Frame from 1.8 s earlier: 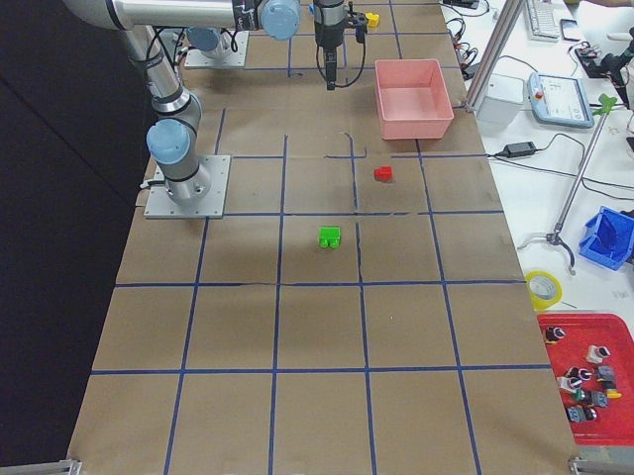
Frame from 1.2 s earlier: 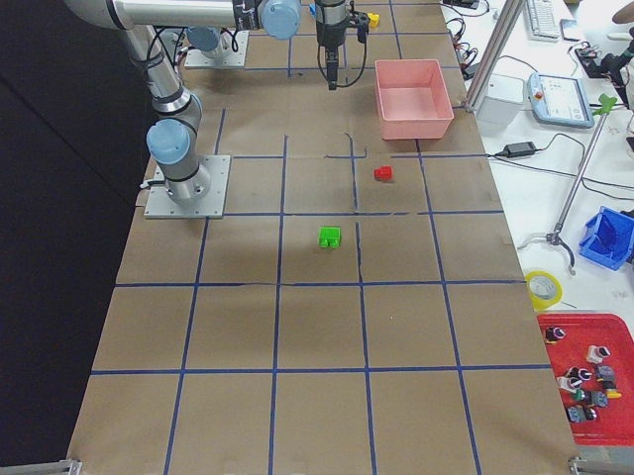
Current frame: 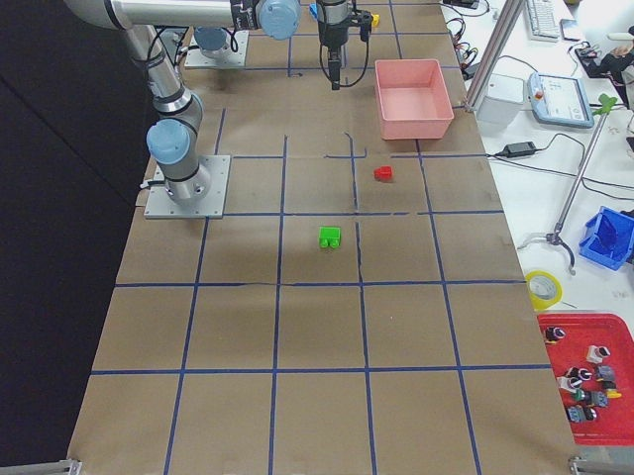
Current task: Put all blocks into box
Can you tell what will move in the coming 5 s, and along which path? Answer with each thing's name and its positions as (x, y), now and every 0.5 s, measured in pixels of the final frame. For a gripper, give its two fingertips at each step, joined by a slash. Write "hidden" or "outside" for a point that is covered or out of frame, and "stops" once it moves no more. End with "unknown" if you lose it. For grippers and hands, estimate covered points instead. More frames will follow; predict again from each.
robot's left gripper: outside outside outside outside outside outside (329, 5)/(312, 9) (329, 11)/(312, 16) (329, 16)/(313, 21) stops
robot's right gripper: (337, 71)/(336, 91) (335, 73)/(334, 92) (334, 73)/(333, 92) (334, 74)/(334, 93) (334, 75)/(333, 94) (332, 77)/(331, 96) (334, 82)/(336, 101) (337, 138)/(339, 161) (340, 201)/(339, 226) (340, 221)/(338, 245) (329, 220)/(327, 244)

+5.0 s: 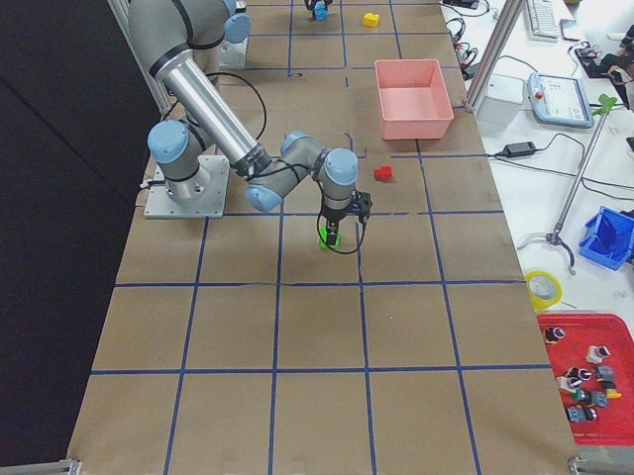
green block: (330, 237) (330, 237) (330, 237) (330, 237) (332, 235) (335, 233) (356, 201) (377, 169) (386, 128) (393, 92) (406, 75)
blue block: (320, 11) hidden hidden hidden hidden (408, 17) hidden hidden hidden (397, 92) (397, 92)
robot's left gripper: (326, 17)/(315, 20) (332, 3)/(321, 9) outside outside outside/(401, 3) (409, 28)/(411, 36) (406, 62)/(408, 71) (408, 64)/(411, 77) (415, 27)/(420, 40) outside/(407, 4) outside
robot's right gripper: (329, 220)/(327, 244) (329, 223)/(327, 246) (330, 227)/(328, 250) (328, 228)/(327, 250) (327, 232)/(326, 248) (335, 225)/(335, 241) (361, 204)/(362, 221) (378, 168)/(382, 184) (383, 130)/(385, 144) (386, 83)/(385, 95) (402, 65)/(400, 77)

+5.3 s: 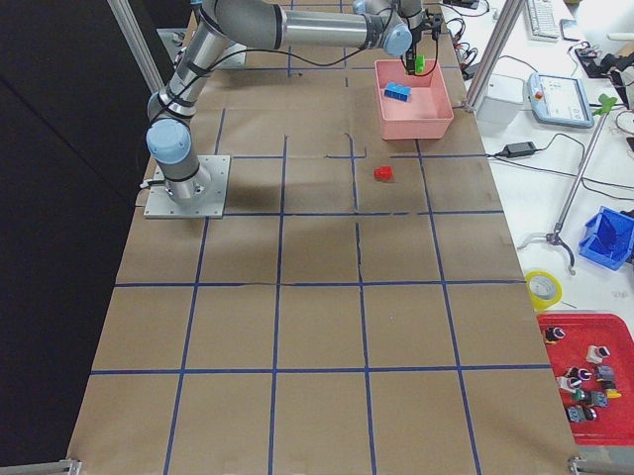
green block: (415, 64) (412, 81) (409, 98) (407, 110) (407, 110) (407, 110) (407, 110) (407, 110) (407, 110) hidden hidden
red block: (383, 173) (383, 173) (383, 173) (383, 173) (383, 173) (383, 173) (385, 169) (388, 163) (391, 156) (400, 139) (407, 122)
yellow block: hidden hidden hidden hidden (371, 20) (371, 20) (381, 17) (397, 12) (412, 7) hidden hidden
robot's left gripper: outside outside/(373, 3) (375, 8)/(371, 16) (374, 16)/(369, 25) (374, 21)/(368, 29) (373, 23)/(369, 29) (378, 13)/(374, 19) outside (409, 9)/(409, 16) (413, 51)/(416, 59) (410, 71)/(414, 80)
robot's right gripper: (412, 64)/(411, 76) (415, 61)/(415, 79) (413, 79)/(416, 96) (407, 125)/(411, 142) (393, 148)/(396, 166) (387, 157)/(389, 176) (383, 165)/(385, 183) (384, 167)/(385, 178) (391, 157)/(392, 165) (404, 135)/(406, 143) (408, 120)/(410, 128)

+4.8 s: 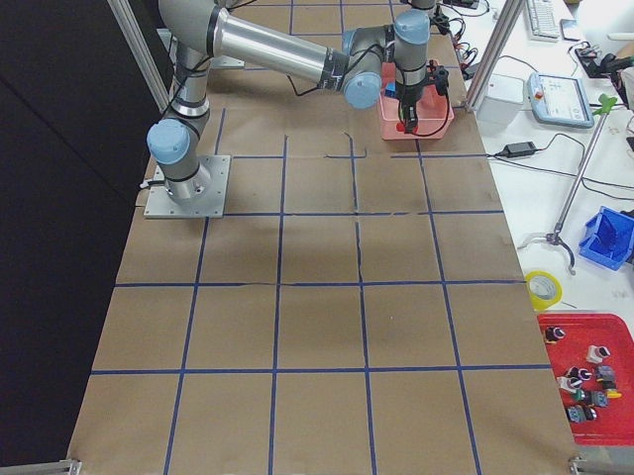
red block: (406, 127) (409, 112) (410, 101) (406, 97) (397, 99) (392, 98) stops
robot's left gripper: (410, 69)/(414, 78) (412, 56)/(418, 69) (408, 15)/(412, 28) outside/(376, 2) outside outside outside stops
robot's right gripper: (408, 123)/(409, 131) (411, 114)/(413, 122) (411, 97)/(412, 104) (409, 78)/(409, 86) (408, 72)/(408, 86) (408, 66)/(409, 86) (391, 65)/(391, 83) (358, 62)/(358, 80) (341, 61)/(339, 80) (335, 64)/(334, 82) (334, 66)/(332, 84)

